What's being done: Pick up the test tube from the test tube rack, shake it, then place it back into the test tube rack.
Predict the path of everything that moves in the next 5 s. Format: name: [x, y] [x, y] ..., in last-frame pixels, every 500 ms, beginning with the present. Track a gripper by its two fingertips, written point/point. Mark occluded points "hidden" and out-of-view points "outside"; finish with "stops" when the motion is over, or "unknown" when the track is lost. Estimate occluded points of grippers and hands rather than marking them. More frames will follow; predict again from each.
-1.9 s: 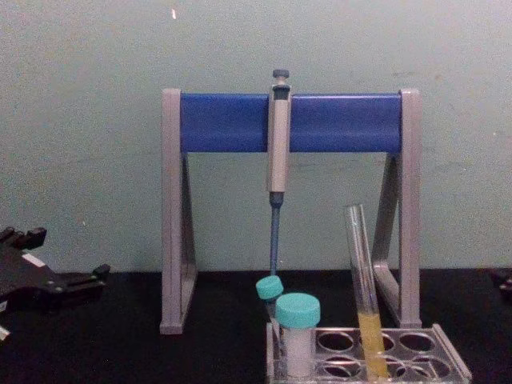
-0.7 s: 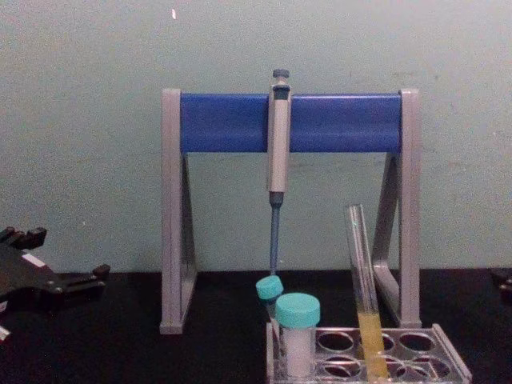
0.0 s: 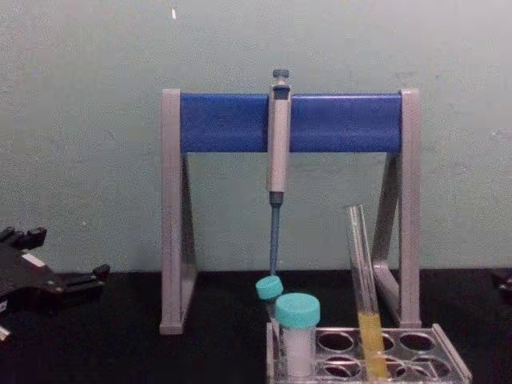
robot's right gripper: [496, 274]/outside [496, 274]/outside [496, 274]/outside [496, 274]/outside [496, 274]/outside [480, 271]/outside [434, 274]/[480, 244] [389, 284]/[424, 256] [354, 284]/[386, 256] [334, 284]/[365, 256] [330, 284]/[361, 255]

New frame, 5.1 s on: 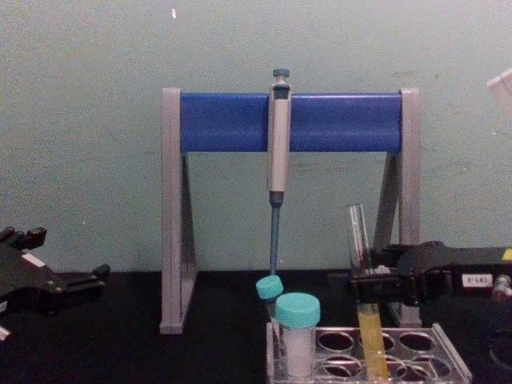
glass test tube with yellow liquid: [366, 297] [366, 297] [367, 296] [368, 291] [375, 271] [376, 223] [366, 195] [390, 190] [400, 212] [374, 195] [370, 188]
robot's right gripper: [330, 283]/[360, 255] [337, 276]/[353, 261] [344, 271]/[351, 264] [342, 266]/[349, 258] [355, 244]/[363, 236] [359, 187]/[367, 180] [346, 152]/[355, 146] [375, 154]/[384, 148] [380, 179]/[389, 173] [338, 160]/[347, 155] [354, 157]/[363, 152]

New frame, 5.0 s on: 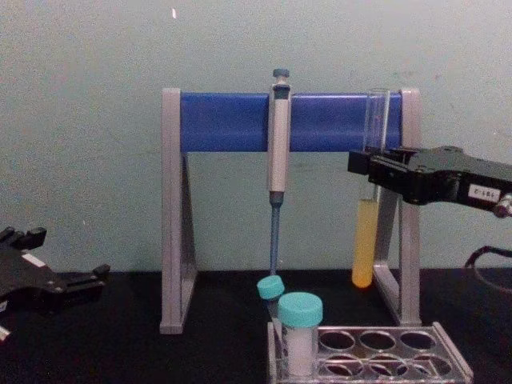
glass test tube with yellow liquid: [370, 188] [395, 194] [403, 213] [370, 202] [372, 193] [376, 192] [382, 195] [404, 214] [347, 204] [366, 195] [367, 195]
robot's right gripper: [354, 157]/[363, 152] [368, 156]/[378, 151] [386, 177]/[396, 171] [332, 167]/[342, 162] [358, 161]/[368, 156] [359, 160]/[368, 155] [368, 160]/[378, 155] [386, 177]/[396, 172] [330, 170]/[340, 165] [350, 163]/[359, 158] [354, 164]/[364, 159]

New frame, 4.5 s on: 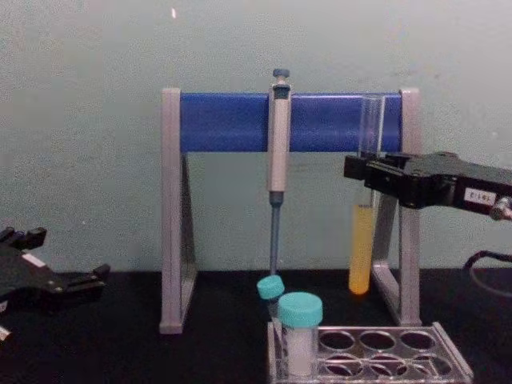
glass test tube with yellow liquid: [366, 195] [367, 195] [369, 194] [369, 194] [369, 194] [375, 205] [382, 220] [387, 242] [384, 260] [382, 283] [382, 291]
robot's right gripper: [350, 163]/[359, 158] [354, 164]/[364, 159] [353, 163]/[363, 159] [353, 162]/[363, 158] [353, 162]/[363, 157] [353, 162]/[363, 157] [366, 188]/[376, 183] [369, 204]/[378, 199] [366, 226]/[376, 219] [363, 256]/[373, 249] [362, 277]/[372, 270]

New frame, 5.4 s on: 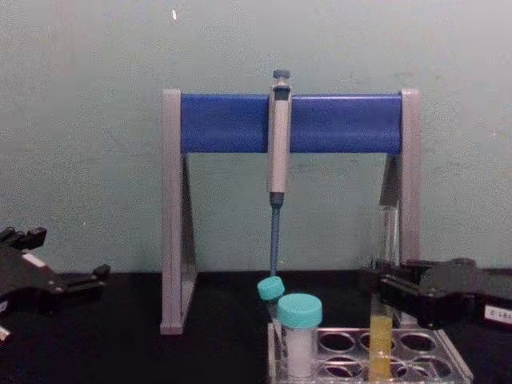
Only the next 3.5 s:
glass test tube with yellow liquid: [382, 298] [369, 296] stops
robot's right gripper: [365, 277]/[374, 270] [355, 285]/[378, 268] [347, 291]/[387, 262] [364, 290]/[404, 259] [461, 278]/outside [470, 315]/outside [466, 323]/outside [466, 322]/outside

